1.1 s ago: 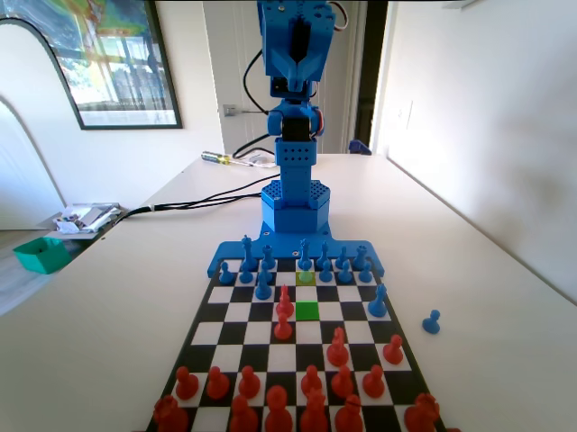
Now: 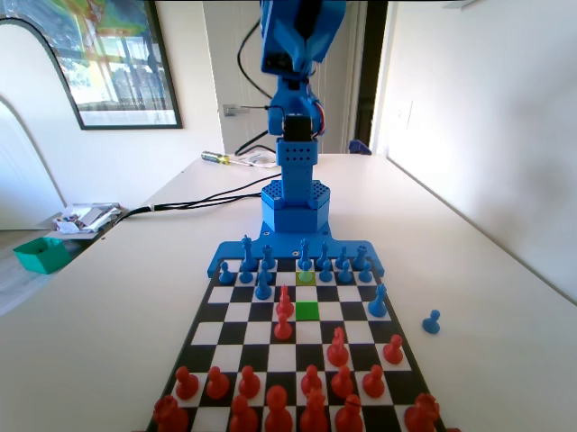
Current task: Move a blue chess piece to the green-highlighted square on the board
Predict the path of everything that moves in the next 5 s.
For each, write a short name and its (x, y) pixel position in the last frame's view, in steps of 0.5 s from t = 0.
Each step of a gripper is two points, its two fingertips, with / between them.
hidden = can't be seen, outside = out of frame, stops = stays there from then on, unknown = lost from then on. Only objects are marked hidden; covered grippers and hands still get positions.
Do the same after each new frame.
blue chess pawn: (306, 272) (306, 272) (306, 272) (306, 272) (306, 272) (306, 272) (306, 272) (305, 271) (305, 273) (304, 290) (305, 300)
gripper: (295, 98)/(301, 99) (297, 183)/(298, 183) (293, 259)/(295, 255) (298, 272)/(302, 265) (303, 278)/(306, 270) (305, 286)/(308, 278) (305, 290)/(307, 283) (305, 291)/(305, 290) (303, 297)/(303, 296) (302, 315)/(303, 314) (300, 325)/(301, 324)

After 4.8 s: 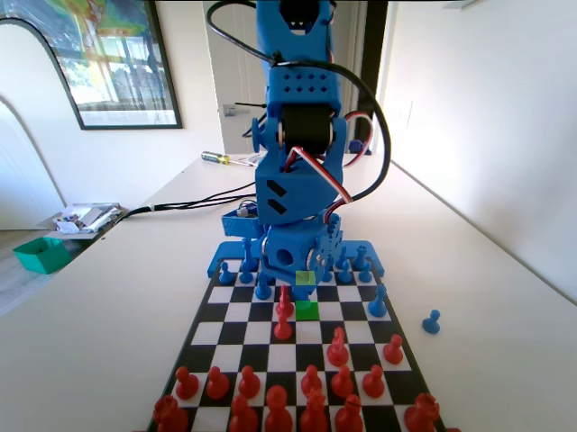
gripper: (300, 322)/(301, 321) (306, 328)/(307, 327) (308, 332)/(313, 325) (306, 323)/(314, 313) (319, 245)/(321, 244) (312, 131)/(313, 131) (294, 125)/(295, 125) (293, 132)/(293, 132) (291, 117)/(291, 117) stops

